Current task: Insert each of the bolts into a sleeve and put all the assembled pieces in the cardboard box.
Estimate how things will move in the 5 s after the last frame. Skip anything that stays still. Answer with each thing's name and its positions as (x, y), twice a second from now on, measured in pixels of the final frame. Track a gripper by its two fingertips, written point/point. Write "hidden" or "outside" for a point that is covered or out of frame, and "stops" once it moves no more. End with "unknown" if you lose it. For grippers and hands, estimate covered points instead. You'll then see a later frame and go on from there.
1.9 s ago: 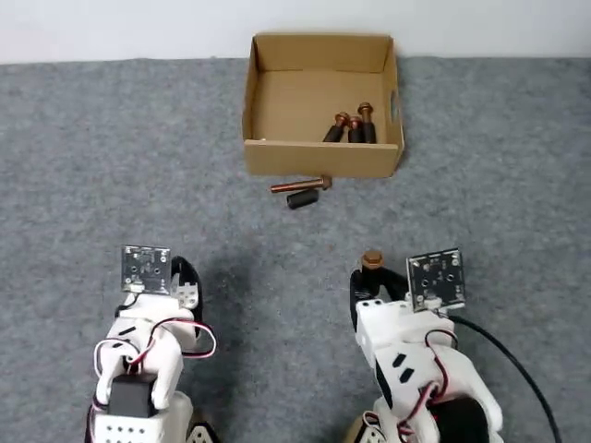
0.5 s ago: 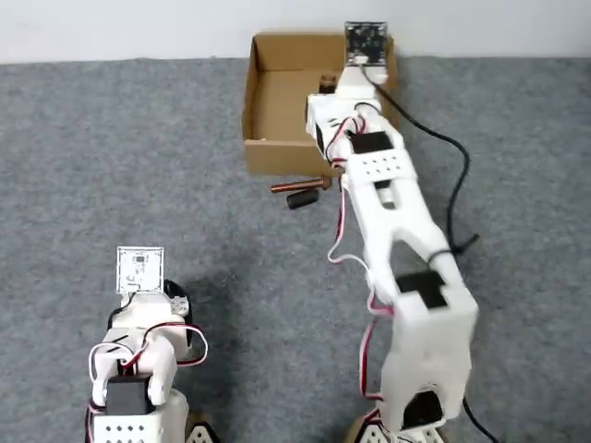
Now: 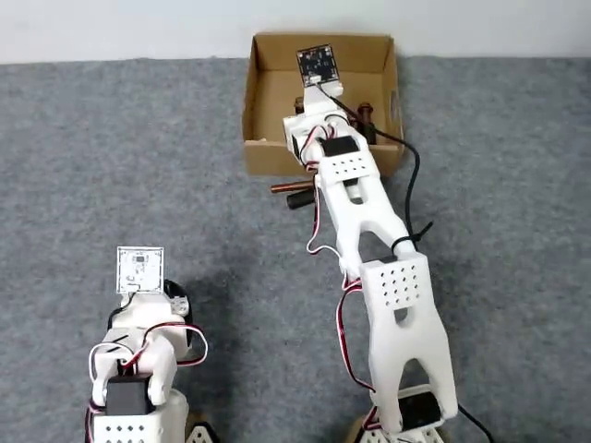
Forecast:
copper bolt with black sleeve: (302, 114) hidden hidden hidden hidden (303, 126) (303, 126) (303, 126) hidden (303, 126) (303, 126)
right gripper: (296, 115)/(312, 113) (293, 126)/(317, 122) (298, 150)/(321, 148) (290, 174)/(314, 174) (287, 187)/(312, 190) (291, 187)/(316, 192) (293, 193)/(313, 204) (301, 193)/(307, 209) (299, 182)/(311, 189) (347, 233)/(360, 241) (407, 255)/(425, 264)

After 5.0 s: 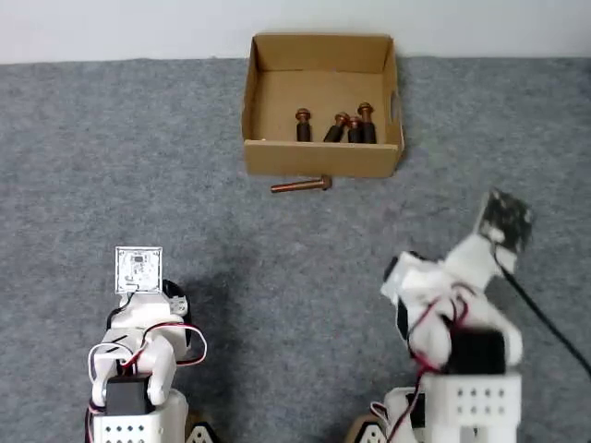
left gripper: (161, 281)/(167, 281) (165, 264)/(172, 264) (162, 236)/(169, 236) (181, 207)/(189, 209) (243, 189)/(250, 202) (284, 179)/(290, 197) (292, 179)/(295, 198) (299, 179)/(301, 198) (307, 180)/(308, 193) (323, 178)/(325, 188) (343, 174)/(347, 184)
right gripper: (407, 255)/(425, 264) (419, 279)/(440, 287) (419, 278)/(440, 287) (419, 279)/(440, 288) (419, 279)/(440, 288) (419, 279)/(440, 288) (415, 279)/(437, 287) stops

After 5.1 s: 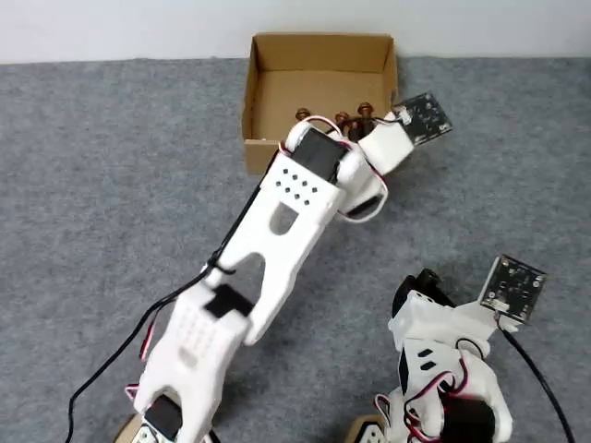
black sleeve: (426, 281) (408, 282) (365, 289) (331, 299) (308, 295) (307, 289) (306, 288) (306, 283) (303, 287) (316, 278) (378, 260)
copper bolt: hidden hidden (315, 208) (293, 234) (282, 250) (284, 250) (290, 248) (294, 259) (292, 274) (316, 271) (380, 253)
left gripper: (347, 174)/(352, 183) (333, 202)/(342, 210) (306, 198)/(321, 202) (276, 221)/(294, 226) (263, 237)/(282, 240) (265, 237)/(284, 240) (271, 234)/(291, 238) (276, 249)/(296, 253) (274, 268)/(295, 272) (260, 277)/(300, 292) (199, 265)/(214, 269)
right gripper: (411, 279)/(433, 286) (394, 281)/(417, 285) (351, 291)/(374, 291) (319, 304)/(341, 296) (296, 300)/(317, 285) (293, 293)/(312, 275) (293, 292)/(312, 273) (292, 292)/(310, 266) (290, 294)/(307, 270) (307, 274)/(333, 259) (364, 250)/(391, 251)

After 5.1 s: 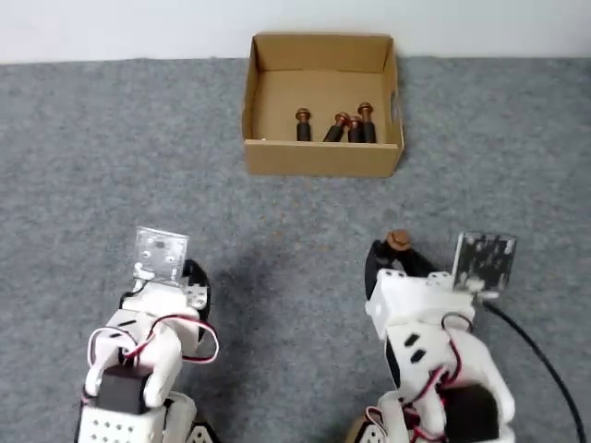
black sleeve: (392, 256) (385, 174) (368, 107) (345, 109) hidden hidden (319, 131) stops
copper bolt: (395, 248) (389, 165) (371, 99) (347, 103) (339, 123) (334, 125) (325, 125) stops
left gripper: (185, 262)/(192, 262) (180, 277)/(187, 277) (178, 282)/(186, 283) stops
right gripper: (378, 245)/(404, 249) (366, 172)/(393, 171) (350, 106)/(376, 104) (334, 108)/(357, 106) (328, 129)/(350, 126) (325, 132)/(350, 129) (320, 135)/(349, 131) (332, 153)/(360, 149) (352, 193)/(376, 189) (380, 212)/(403, 209) (393, 257)/(411, 253)

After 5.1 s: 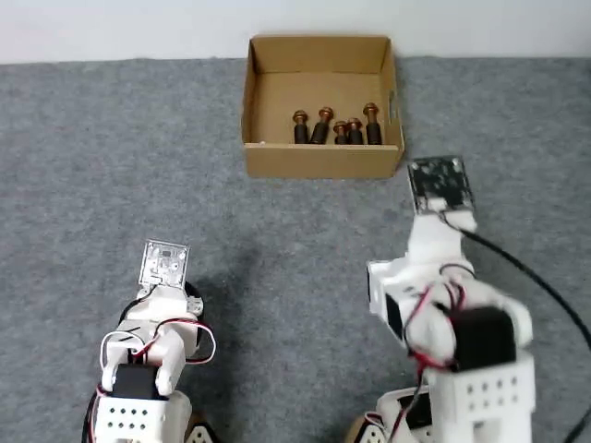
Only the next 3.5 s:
right gripper: (395, 268)/(411, 264) (398, 287)/(411, 285) (402, 306)/(412, 306) (399, 312)/(408, 313) stops

